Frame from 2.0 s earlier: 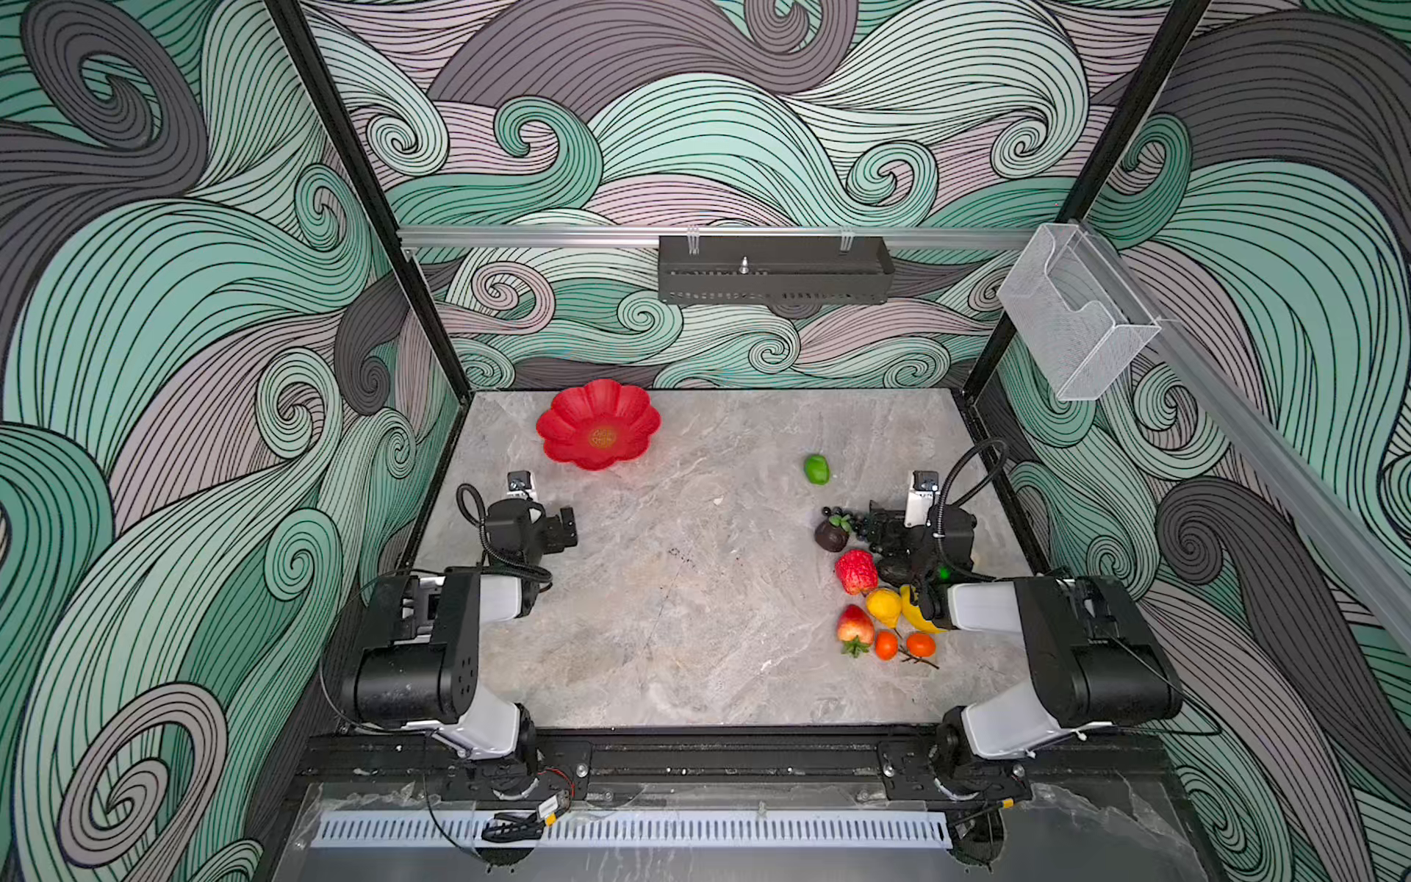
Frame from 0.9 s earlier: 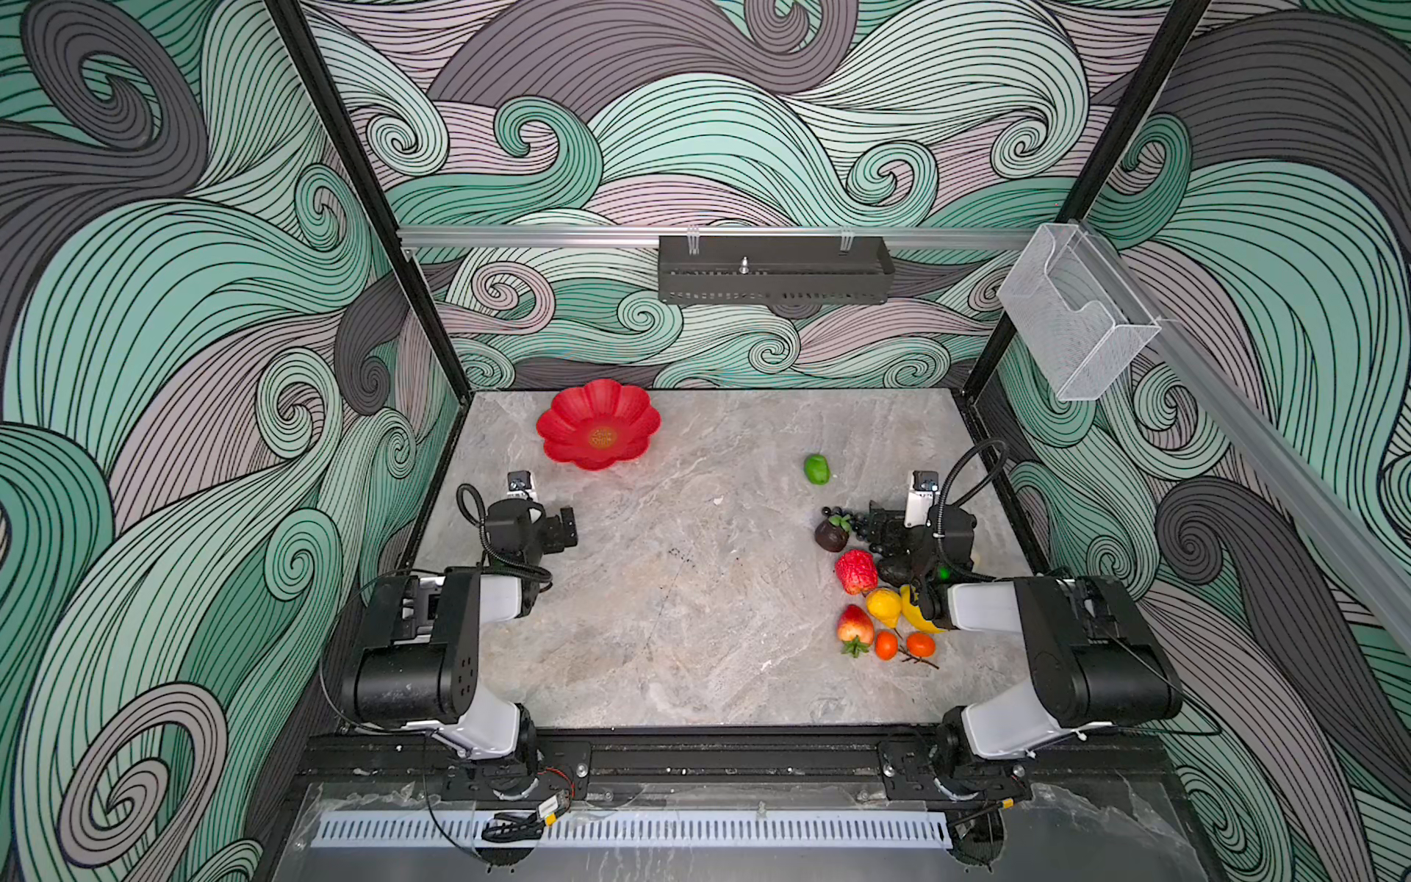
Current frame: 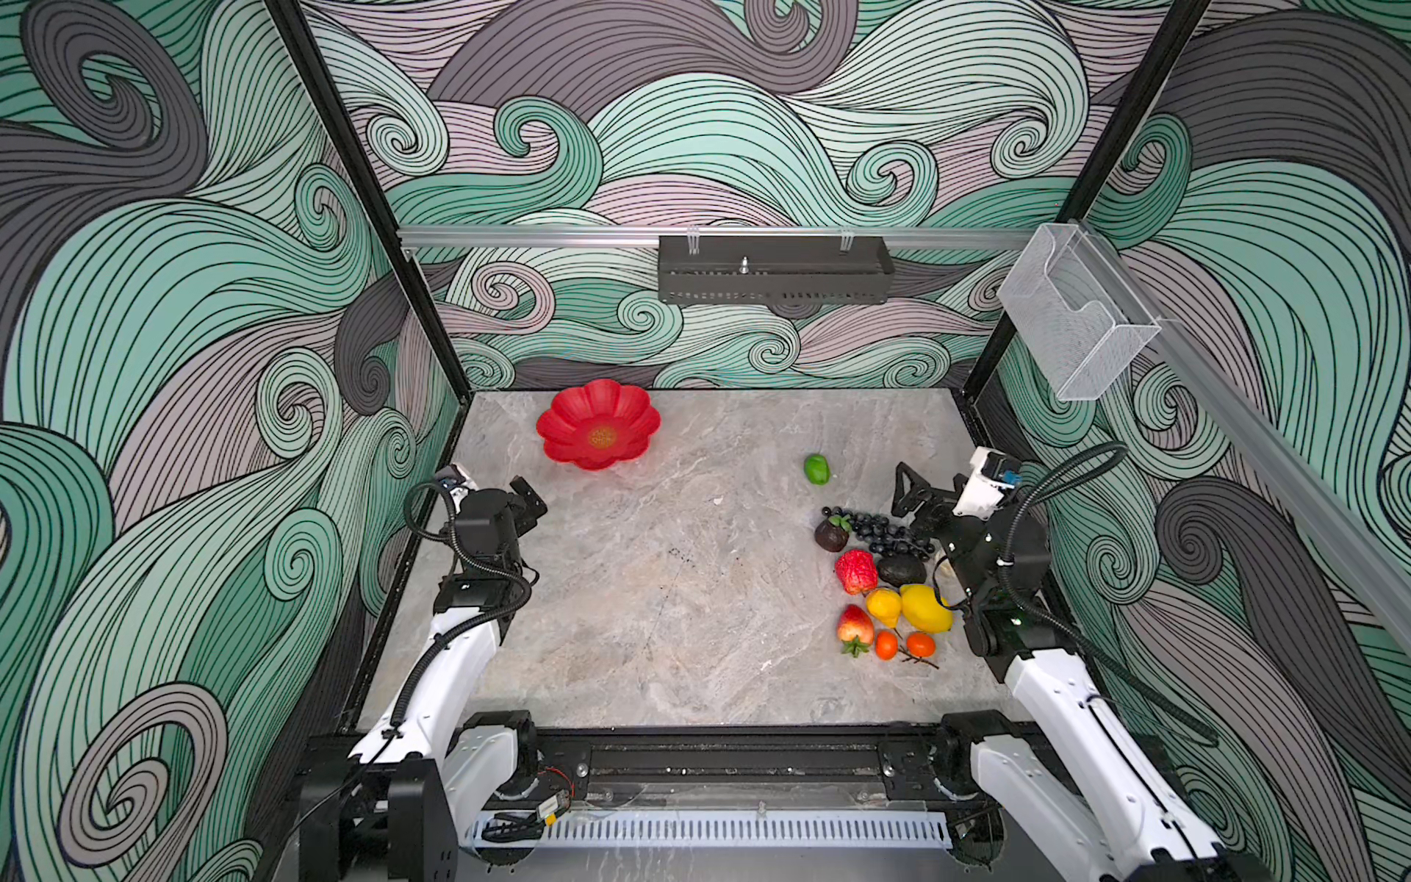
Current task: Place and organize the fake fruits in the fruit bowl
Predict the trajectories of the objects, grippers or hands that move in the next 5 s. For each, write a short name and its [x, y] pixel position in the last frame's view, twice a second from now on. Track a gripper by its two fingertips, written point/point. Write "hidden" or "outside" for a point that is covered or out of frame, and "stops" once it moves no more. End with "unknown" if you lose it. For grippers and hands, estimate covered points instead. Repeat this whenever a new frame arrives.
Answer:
red flower-shaped bowl: [597, 423] [597, 423] [597, 423] [601, 425] [641, 465] [701, 521] [736, 569] [736, 583] stops
robot's left gripper: [466, 514]/[517, 480] [514, 492]/[548, 454] [553, 465]/[571, 439] [567, 463]/[574, 454] [594, 489]/[596, 486] [639, 541]/[641, 539] [673, 576]/[676, 574] [665, 597]/[682, 587] [620, 584]/[663, 570] [588, 549]/[636, 538] [595, 551]/[642, 539]
robot's right gripper: [899, 466]/[952, 476] [865, 491]/[904, 510] [818, 505]/[861, 515] [819, 506]/[863, 516] [824, 509]/[871, 520] [827, 509]/[875, 521] [828, 509]/[876, 520] [828, 508]/[876, 520] [857, 496]/[897, 514] [859, 554]/[909, 574] [830, 559]/[880, 563]

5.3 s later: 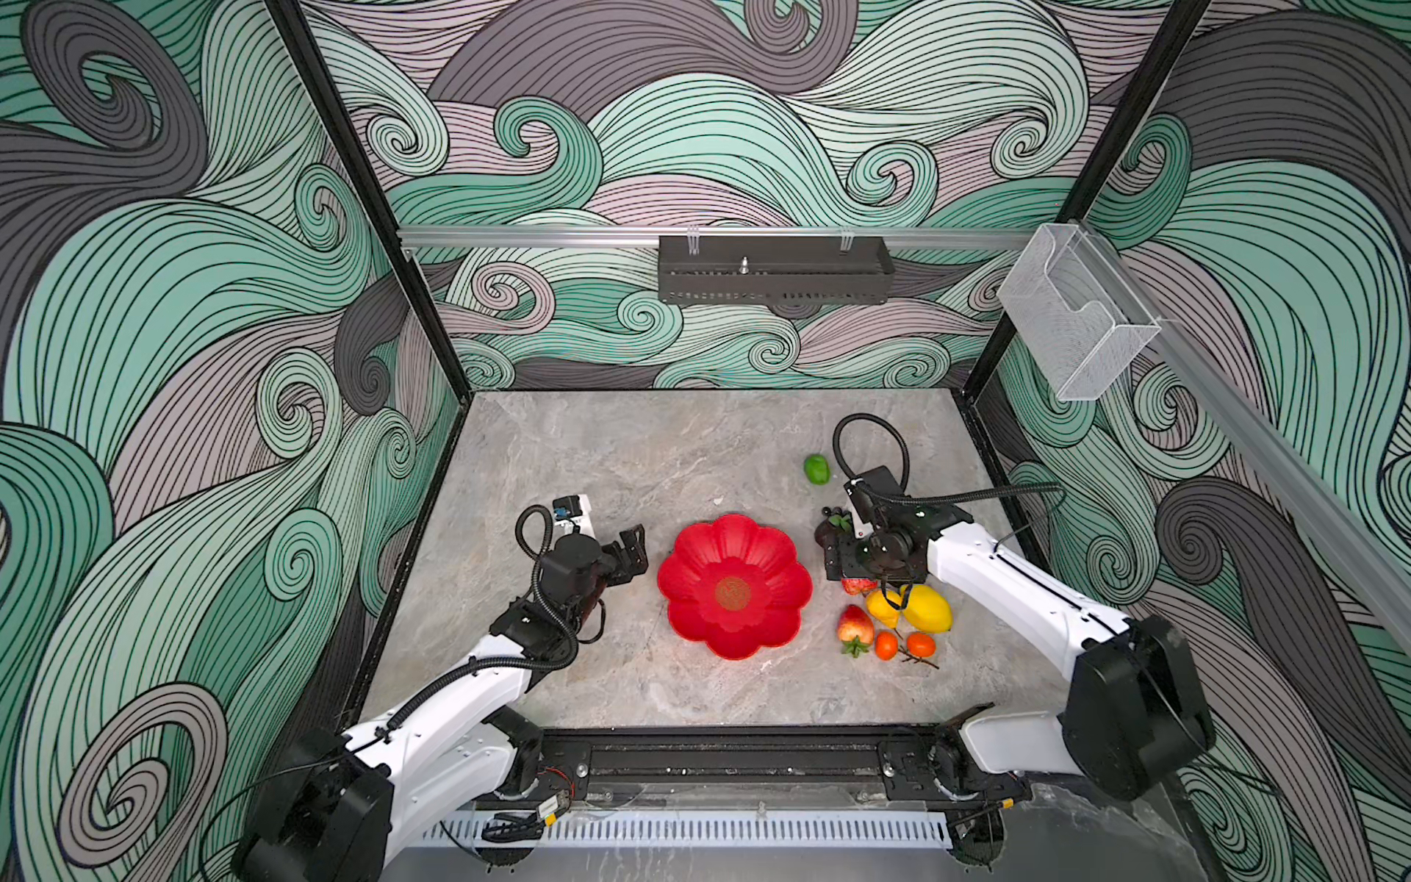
red apple: [855, 571] [854, 570] [852, 568] [849, 562] [820, 551] [798, 544] [790, 544] [788, 546] [787, 547] [771, 541] [750, 541]
robot's left gripper: [594, 539]/[642, 529] [600, 541]/[647, 532] [600, 539]/[648, 531] [605, 536]/[652, 528] [673, 538]/[723, 557] [735, 554]/[782, 590] [760, 538]/[806, 571] [761, 539]/[803, 565] [771, 538]/[804, 559] [760, 540]/[792, 561] [716, 549]/[747, 569]
robot's right gripper: [827, 565]/[877, 566] [828, 558]/[874, 555] [830, 571]/[867, 567] [829, 554]/[863, 555] [814, 529]/[833, 550] [794, 525]/[801, 551] [789, 523]/[792, 549] [790, 528]/[791, 553] [789, 532]/[790, 557] [792, 533]/[800, 570] [844, 538]/[882, 555]

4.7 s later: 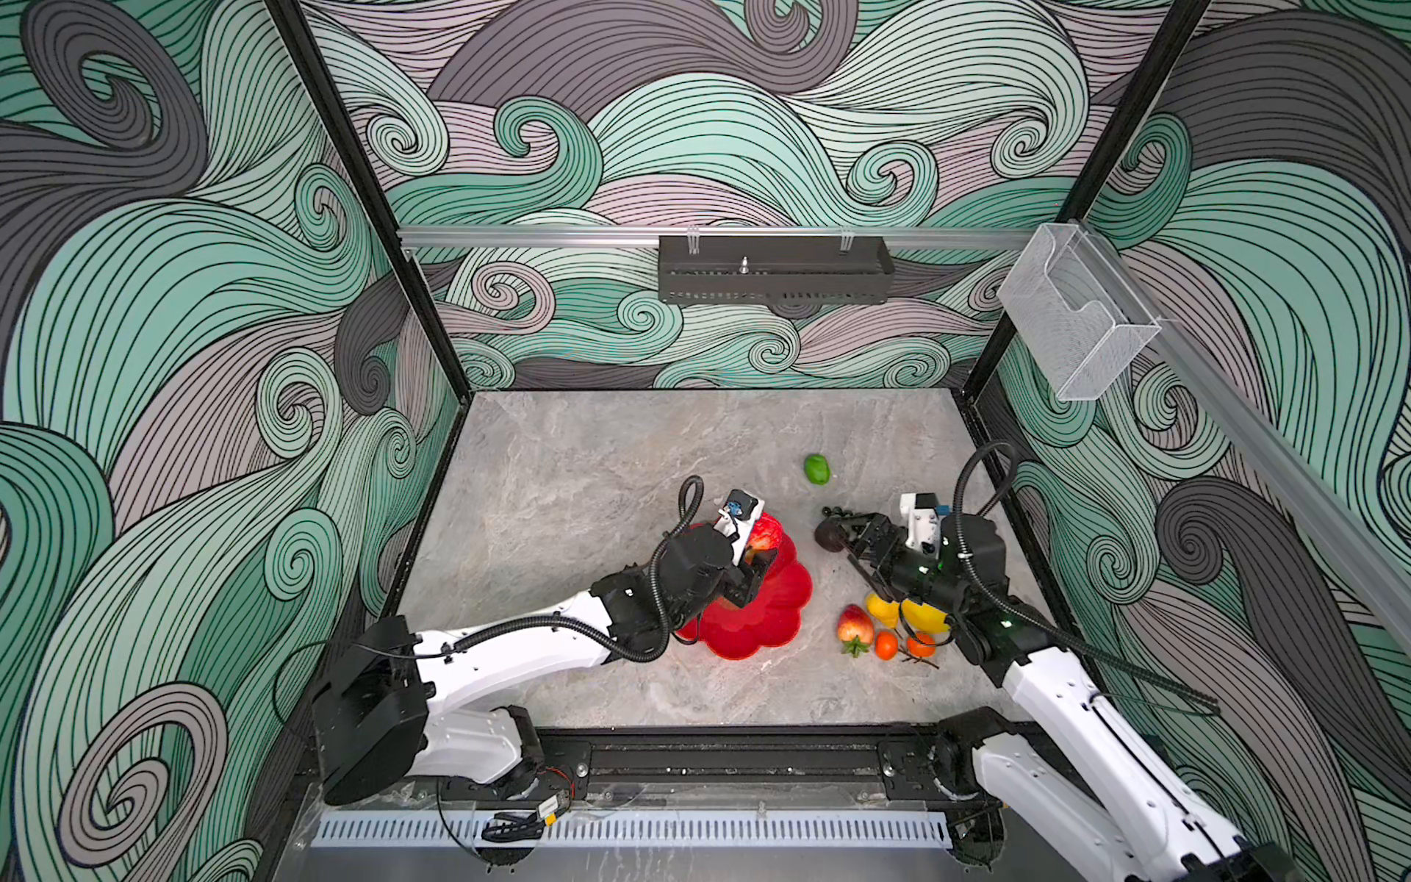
red apple: [758, 536] [743, 546] [736, 564] [733, 576] stops
robot's left gripper: [739, 530]/[772, 550] [714, 562]/[743, 582] [716, 578]/[744, 597] [717, 583]/[746, 602] [712, 584]/[747, 608] [711, 585]/[751, 611] [708, 581]/[755, 611] [684, 565]/[734, 596] [617, 583]/[671, 602] stops
robot's right gripper: [827, 524]/[846, 555] [843, 558]/[885, 572] [836, 574]/[878, 583] [836, 569]/[879, 575] [836, 568]/[879, 575] [836, 567]/[880, 574] [836, 568]/[880, 575] [851, 524]/[903, 538] [919, 508]/[970, 541] [944, 532]/[988, 573] [942, 538]/[975, 573]

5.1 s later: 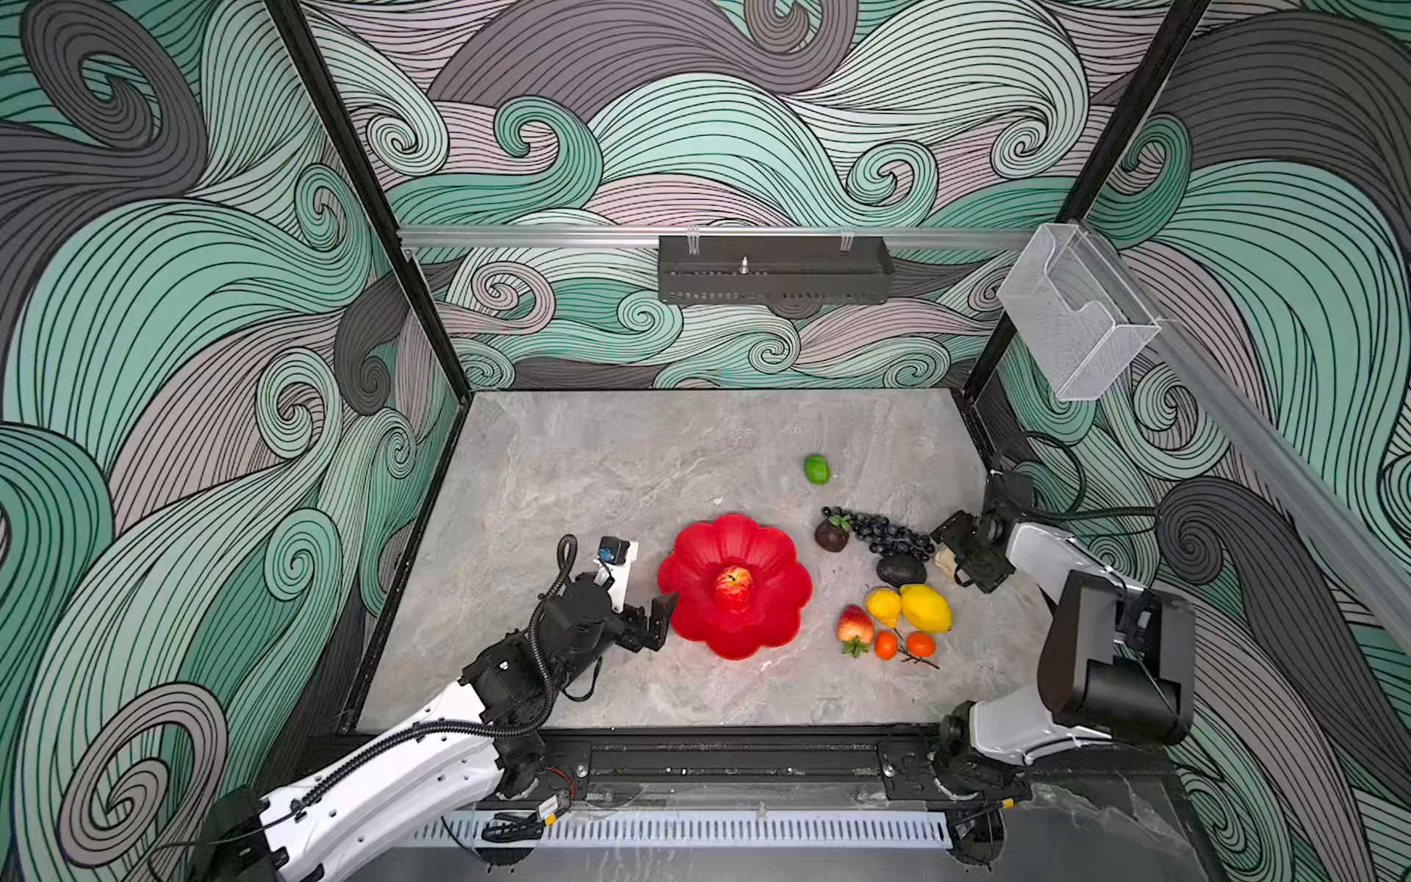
cream-colored pear: [955, 558] [952, 558] [918, 524] [869, 514] [804, 543] [750, 567] [740, 568] stops
robot's left gripper: [623, 575]/[676, 595] [622, 575]/[675, 593] [621, 575]/[674, 593] [615, 570]/[669, 577] [660, 545]/[707, 542] [703, 552]/[742, 550] [717, 567]/[747, 565] stops
robot's right gripper: [942, 539]/[974, 572] [942, 545]/[967, 573] [948, 515]/[969, 541] [830, 509]/[851, 518] [762, 562]/[781, 550] [730, 585]/[750, 563] [721, 587]/[741, 564] [718, 585]/[739, 562] [717, 583]/[738, 561] [719, 588]/[739, 566] [712, 584]/[748, 552]

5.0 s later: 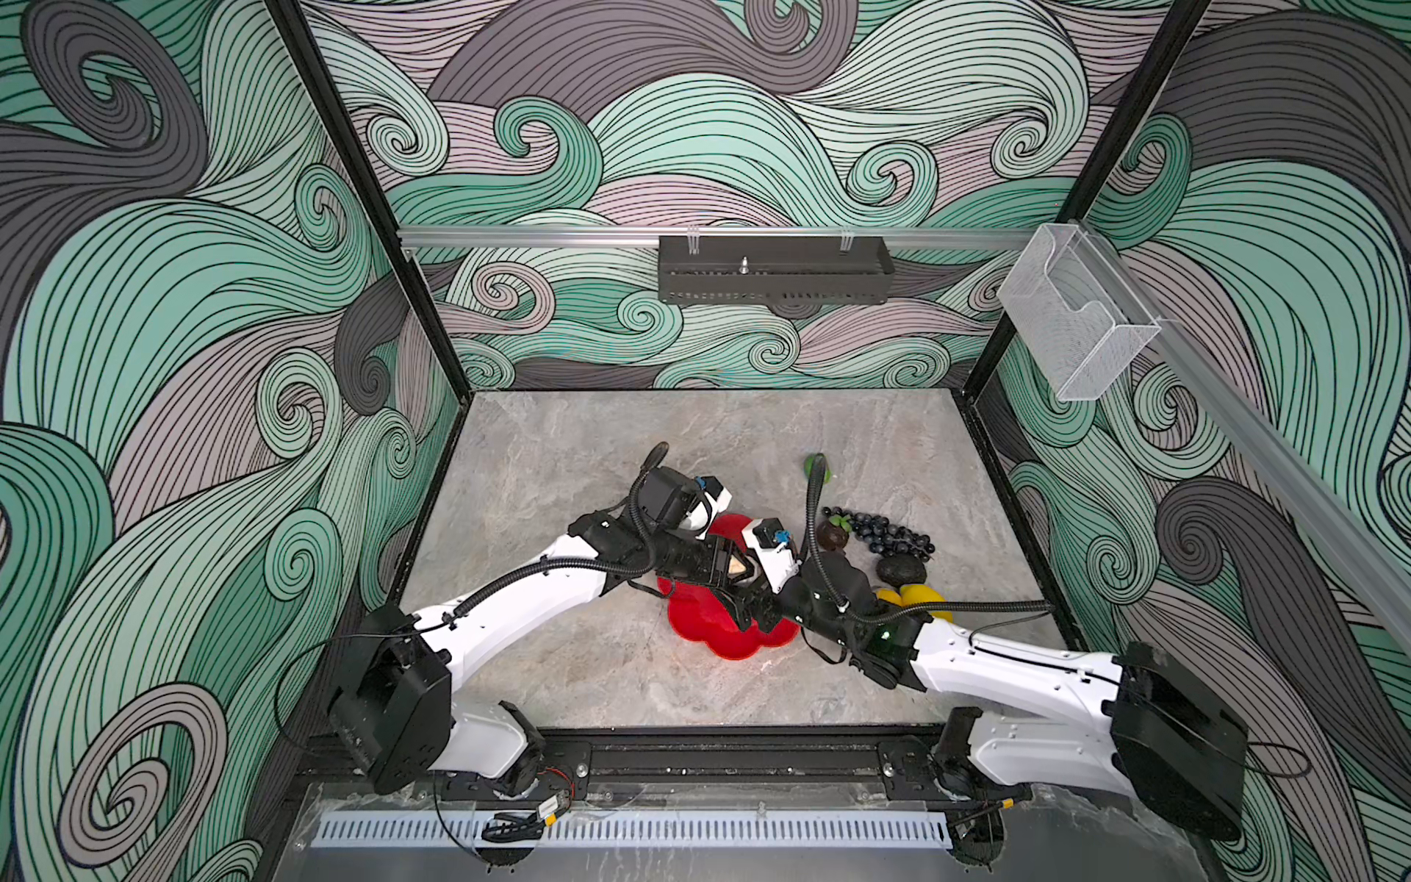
cream-colored pear: [734, 562] [715, 550] [719, 531] [728, 545] [731, 550] [732, 551] [732, 551] [731, 551] [726, 552] [718, 556] [712, 558]
robot's left gripper: [726, 570]/[751, 574] [692, 536]/[721, 541] [706, 519]/[734, 522] [719, 536]/[746, 540] [722, 542]/[750, 546] [722, 543]/[754, 547] [718, 543]/[760, 549] [714, 543]/[758, 550] [713, 544]/[743, 549] [702, 551]/[733, 557] [690, 551]/[731, 558]
robot's right gripper: [711, 584]/[746, 553] [770, 567]/[817, 540] [797, 583]/[847, 566] stops

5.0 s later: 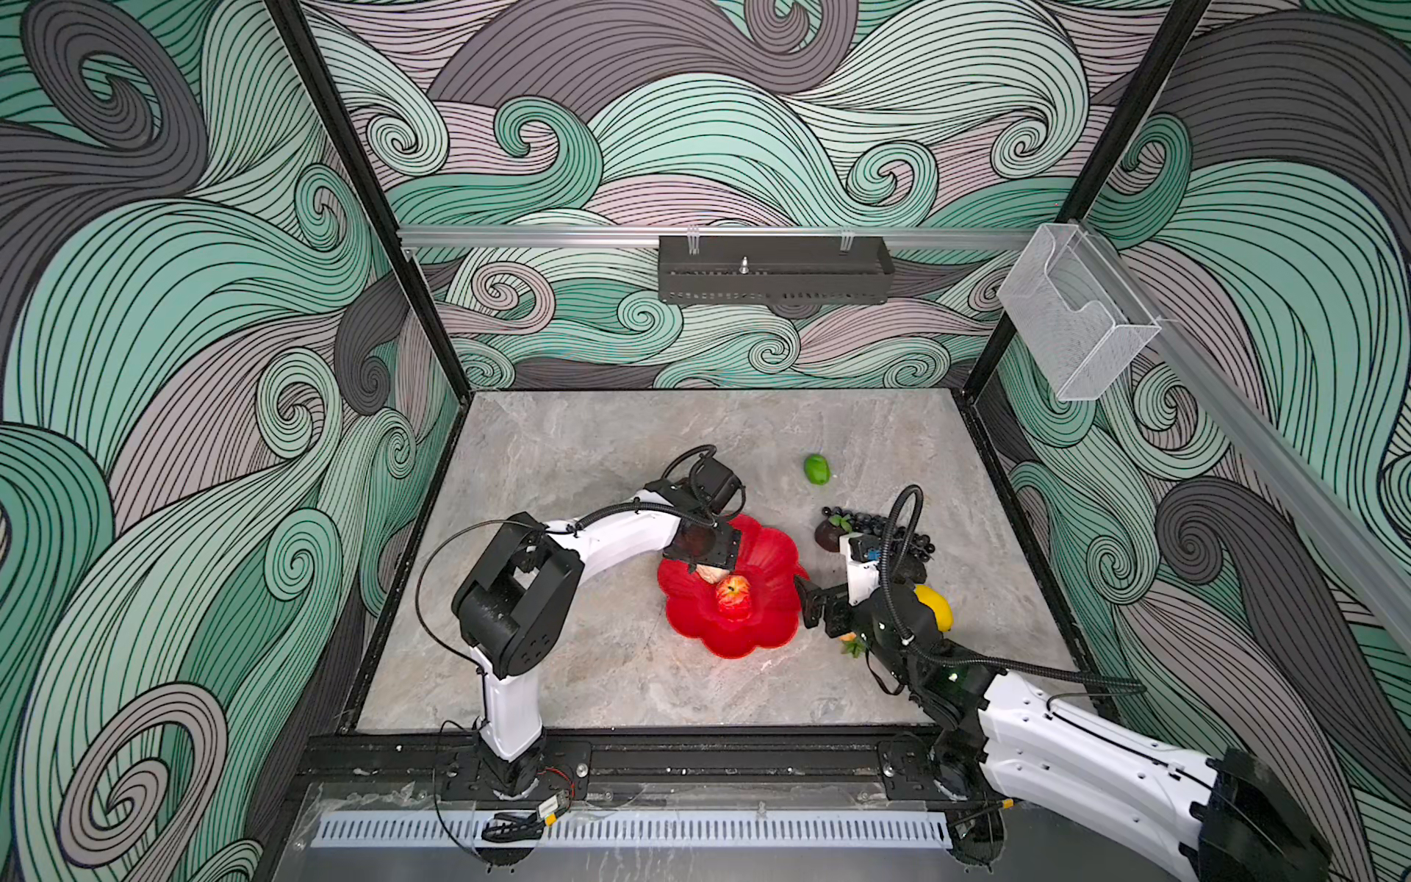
large yellow mango: [926, 609] [926, 609] hidden [926, 609] [926, 609] [918, 611] [905, 611] [902, 611] [902, 605] [867, 577] [809, 551]
small yellow lemon: hidden hidden hidden [884, 604] [884, 604] [877, 601] [865, 594] [858, 589] [858, 589] hidden hidden
robot's left gripper: [689, 550]/[731, 558] [682, 543]/[729, 551] [655, 546]/[709, 555] [586, 567]/[643, 570] [584, 565]/[640, 568] [582, 564]/[638, 567] [582, 565]/[638, 567] [581, 564]/[638, 567] [583, 566]/[640, 568] [604, 561]/[657, 568] [693, 554]/[741, 580]
robot's right gripper: [796, 577]/[846, 563] [801, 576]/[852, 564] [820, 540]/[876, 538] [861, 538]/[919, 548] [888, 557]/[943, 577] [896, 581]/[945, 611] [888, 596]/[924, 620] [874, 598]/[917, 623] [880, 595]/[914, 614] [864, 555]/[889, 576] [795, 539]/[809, 561]

